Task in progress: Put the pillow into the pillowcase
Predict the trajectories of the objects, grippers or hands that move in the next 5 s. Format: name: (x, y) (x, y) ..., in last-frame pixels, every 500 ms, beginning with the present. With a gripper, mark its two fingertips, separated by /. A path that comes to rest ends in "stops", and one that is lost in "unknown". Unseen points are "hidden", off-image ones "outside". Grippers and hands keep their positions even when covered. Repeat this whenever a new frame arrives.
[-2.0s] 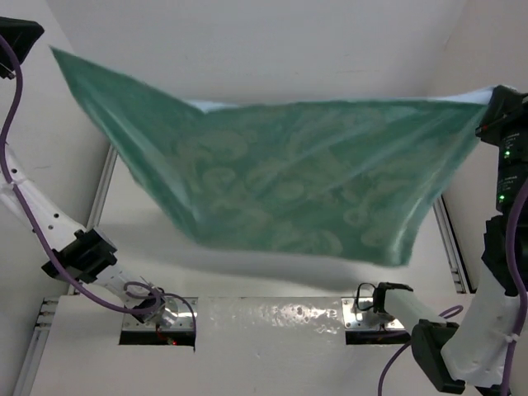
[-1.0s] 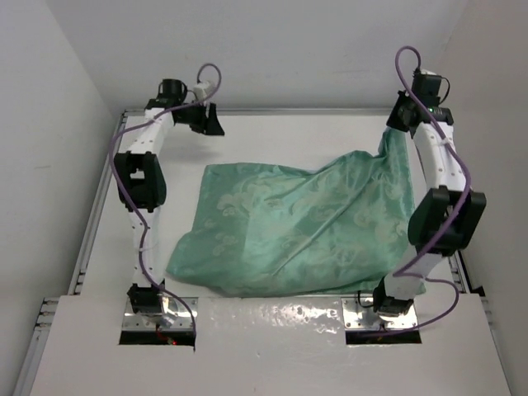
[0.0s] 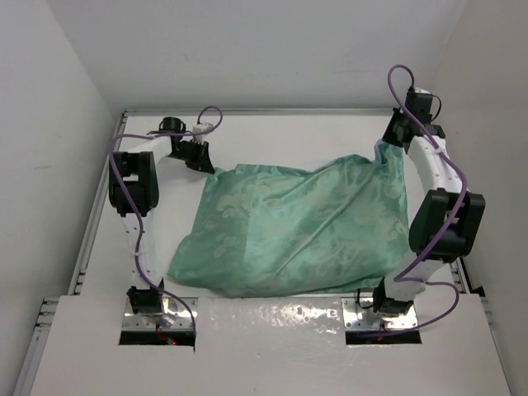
green patterned pillowcase with pillow: (301, 228) (295, 220) (288, 211) (282, 203) (281, 202) (278, 200) (275, 192) (276, 191) (276, 191) (276, 191) (271, 180)
robot's left gripper: (214, 172)/(214, 172) (169, 129)/(170, 129) (164, 108)/(166, 108) (146, 106)/(160, 106) (179, 127)/(200, 130) (199, 143)/(200, 144) (167, 139)/(168, 138) (154, 119)/(170, 118) (151, 213)/(163, 220) (159, 221)/(172, 232) (170, 202)/(171, 202)
robot's right gripper: (388, 137)/(389, 138) (397, 119)/(398, 119) (399, 120)/(399, 120) (385, 115)/(412, 123) (385, 177)/(413, 190) (371, 224)/(371, 224) (374, 200)/(375, 201) (382, 183)/(407, 198) (381, 216)/(405, 232) (372, 235)/(394, 251) (382, 226)/(382, 226)

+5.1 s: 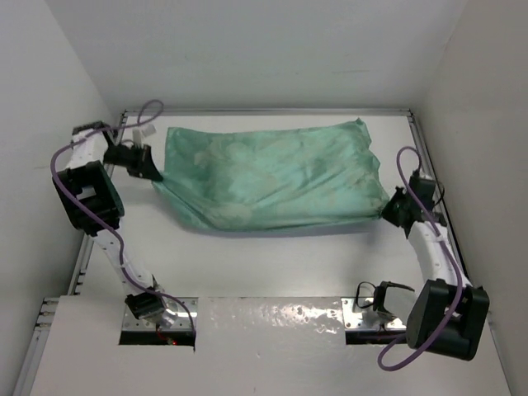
green patterned pillowcase with pillow: (270, 177) (263, 172) (260, 175) (262, 180) (262, 180) (263, 180) (263, 166) (261, 134) (251, 154) (246, 193) (250, 183)
robot's left gripper: (162, 180)/(163, 180) (139, 169)/(140, 169) (125, 175)/(127, 176) (110, 180)/(133, 186) (161, 149)/(182, 150) (165, 133)/(186, 130) (185, 122)/(186, 122) (95, 22)/(97, 23) (63, 62)/(64, 63) (128, 87)/(129, 87) (156, 124)/(157, 124)
robot's right gripper: (383, 212)/(383, 213) (378, 196)/(378, 197) (375, 207)/(375, 207) (381, 181)/(408, 195) (364, 141)/(372, 145) (353, 124)/(367, 138) (351, 127)/(351, 127) (422, 55)/(422, 56) (440, 109)/(440, 109) (388, 122)/(388, 122) (351, 112)/(352, 113)

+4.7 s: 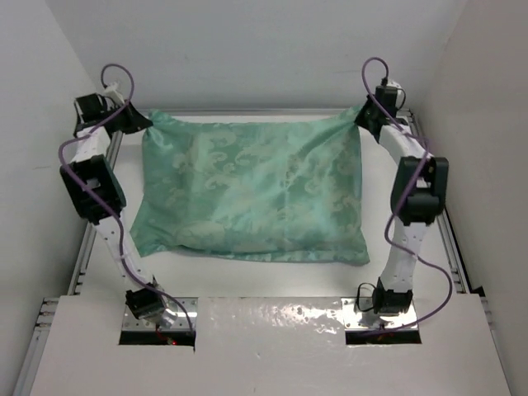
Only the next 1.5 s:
green patterned pillowcase with pillow: (252, 189) (248, 177) (247, 172) (247, 172)
robot's left gripper: (149, 122)/(150, 121) (137, 112)/(151, 109) (102, 96)/(131, 95) (124, 165)/(152, 165)
robot's right gripper: (360, 119)/(361, 119) (356, 102)/(375, 115) (378, 131)/(404, 144) (388, 198)/(414, 218)

